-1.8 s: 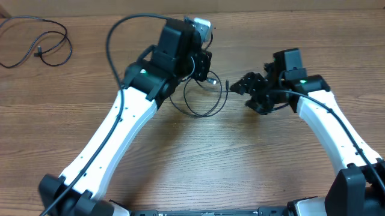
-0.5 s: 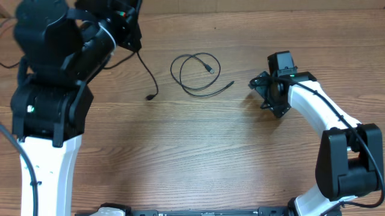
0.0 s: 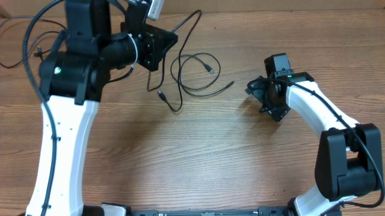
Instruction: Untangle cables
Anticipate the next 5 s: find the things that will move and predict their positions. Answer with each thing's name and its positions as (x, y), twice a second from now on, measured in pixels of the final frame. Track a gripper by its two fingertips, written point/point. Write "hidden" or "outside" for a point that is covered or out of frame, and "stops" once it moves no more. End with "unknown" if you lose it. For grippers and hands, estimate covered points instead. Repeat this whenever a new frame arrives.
black cable with black plugs: (168, 63) (105, 21) (101, 41) (96, 61) (93, 65) stops
robot's left gripper: (175, 38)/(176, 38) outside (108, 1)/(108, 1) (112, 38)/(139, 38) (117, 26)/(147, 18) (171, 90)/(196, 79) (166, 87)/(188, 73) (165, 94)/(188, 81) (186, 85)/(208, 70) (188, 92)/(211, 82) (172, 95)/(190, 79)

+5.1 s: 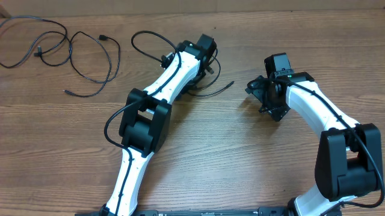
black cable with silver USB plug: (200, 75) (182, 85) (165, 94) (88, 126) (19, 142) (32, 120) (43, 134) (46, 138) stops
robot's left gripper: (171, 95)/(189, 79) (173, 96)/(173, 96) (131, 92)/(131, 92) outside outside outside (41, 126)/(43, 121) (56, 143)/(69, 119) (70, 76)/(96, 53) (37, 130)/(77, 107) (60, 165)/(95, 142)

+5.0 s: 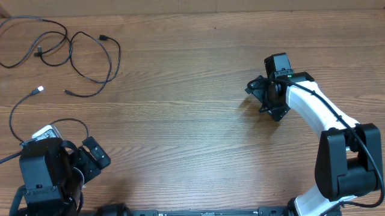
robot's left gripper: (61, 165)/(96, 143) (82, 175)/(116, 162) (93, 164)/(124, 155) (107, 127)/(138, 128) (116, 124)/(147, 130) stops
robot's right gripper: (252, 93)/(271, 112) (252, 93)/(271, 112) (252, 93)/(271, 112) (252, 93)/(271, 112) (252, 93)/(271, 112) (252, 93)/(271, 112) (255, 96)/(276, 115) (288, 72)/(318, 87) (293, 108)/(322, 119) (298, 115)/(325, 124) (278, 120)/(308, 119)

